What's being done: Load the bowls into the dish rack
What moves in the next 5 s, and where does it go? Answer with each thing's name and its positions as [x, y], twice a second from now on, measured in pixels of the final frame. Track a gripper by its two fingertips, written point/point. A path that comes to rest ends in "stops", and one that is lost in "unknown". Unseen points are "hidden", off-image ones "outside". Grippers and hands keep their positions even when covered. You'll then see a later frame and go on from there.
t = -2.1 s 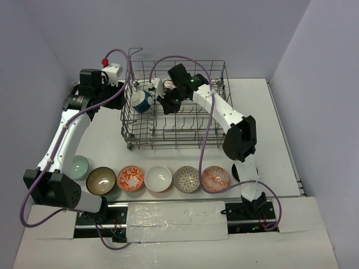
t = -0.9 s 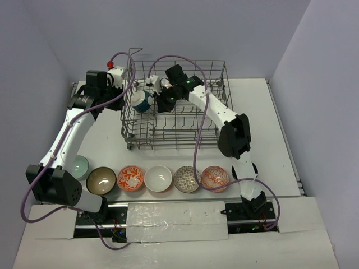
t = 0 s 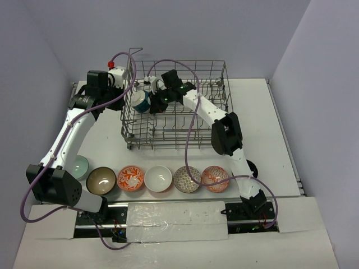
teal bowl with white dots: [142, 101] [142, 101] [142, 101] [142, 98] [143, 93] [143, 90] stops
robot's left gripper: [124, 103]/[125, 104] [124, 103]/[125, 104] [124, 103]/[125, 103] [124, 103]/[125, 103] [124, 103]/[125, 103] [124, 103]/[125, 103] [124, 103]/[125, 103] [124, 103]/[125, 103] [124, 103]/[125, 103] [123, 105]/[124, 106] [118, 109]/[129, 113]
robot's right gripper: [149, 112]/[149, 112] [145, 109]/[145, 109] [144, 108]/[144, 108] [144, 103]/[144, 103] [146, 100]/[146, 100] [148, 94]/[148, 94] [150, 89]/[150, 89] [150, 93]/[150, 93] [156, 90]/[160, 86] [162, 94]/[166, 89] [165, 96]/[170, 91]

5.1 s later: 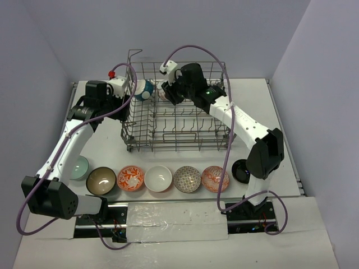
robot's left gripper: [117, 109]/[130, 113] [103, 101]/[120, 106] [87, 119]/[104, 120] [80, 121]/[97, 119] [78, 123]/[95, 120] [75, 121]/[92, 119] stops
robot's right gripper: [165, 96]/[171, 90] [181, 95]/[188, 87] [203, 130]/[209, 121] [212, 156]/[215, 146] [203, 183]/[201, 172] [196, 192]/[194, 182] [191, 193]/[188, 183] [190, 194]/[187, 186] [189, 195]/[187, 187] [189, 196]/[187, 189] [189, 195]/[188, 191]

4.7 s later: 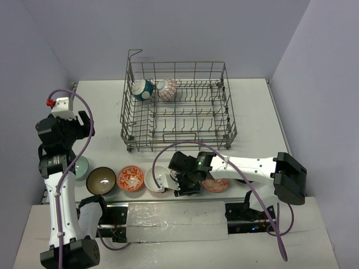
brown and cream patterned bowl: [184, 179] [184, 179] [184, 179] [185, 179] [186, 179] [186, 177] [184, 171] [179, 159] [171, 126] [173, 95] [178, 79]
robot's right gripper: [189, 195]/[187, 189] [189, 194]/[188, 192] [189, 191]/[188, 190] [189, 189]/[188, 188] [192, 191]/[192, 191] [192, 190]/[191, 189] [188, 185]/[188, 184] [188, 169]/[188, 169] [177, 138]/[177, 137] [174, 101]/[174, 101] [180, 79]/[180, 79]

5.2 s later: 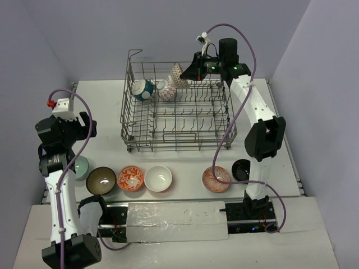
brown and cream patterned bowl: [179, 76] [184, 74] [184, 78] [188, 75] [187, 78] [184, 77] [183, 77] [183, 78] [183, 79] stops
robot's right gripper: [180, 76]/[180, 76] [187, 71]/[187, 71] [188, 73]/[188, 73] [192, 70]/[193, 70] [191, 73]/[191, 73] [189, 72]/[189, 72] [188, 72]/[188, 72] [187, 76]/[187, 76] stops

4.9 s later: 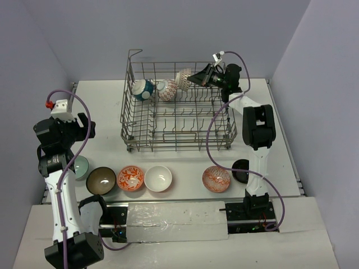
brown and cream patterned bowl: [183, 80] [181, 85] [183, 87] [184, 86] [184, 84] [184, 82] [184, 82] [184, 82] [184, 85] [185, 89] [186, 93]
robot's right gripper: [187, 78]/[187, 78] [185, 81]/[185, 81] [187, 83]/[187, 83] [189, 81]/[189, 81] [190, 78]/[190, 78] [190, 76]/[190, 77] [190, 76]/[190, 76] [190, 78]/[190, 78] [189, 78]/[189, 78] [188, 80]/[188, 80] [189, 88]/[189, 88]

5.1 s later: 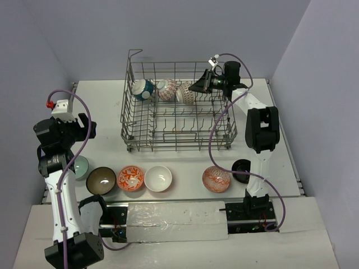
brown and cream patterned bowl: [186, 94] [187, 87] [188, 80] [186, 76] [182, 76] [182, 77] [181, 77] [182, 78] [184, 79] [186, 80] [188, 80]
robot's right gripper: [189, 88]/[189, 88] [193, 86]/[193, 86] [194, 74]/[194, 74] [191, 71]/[191, 71] [185, 71]/[185, 71] [185, 72]/[185, 72] [184, 70]/[184, 70] [184, 72]/[184, 72] [188, 74]/[188, 74] [193, 78]/[193, 78] [194, 79]/[195, 80]

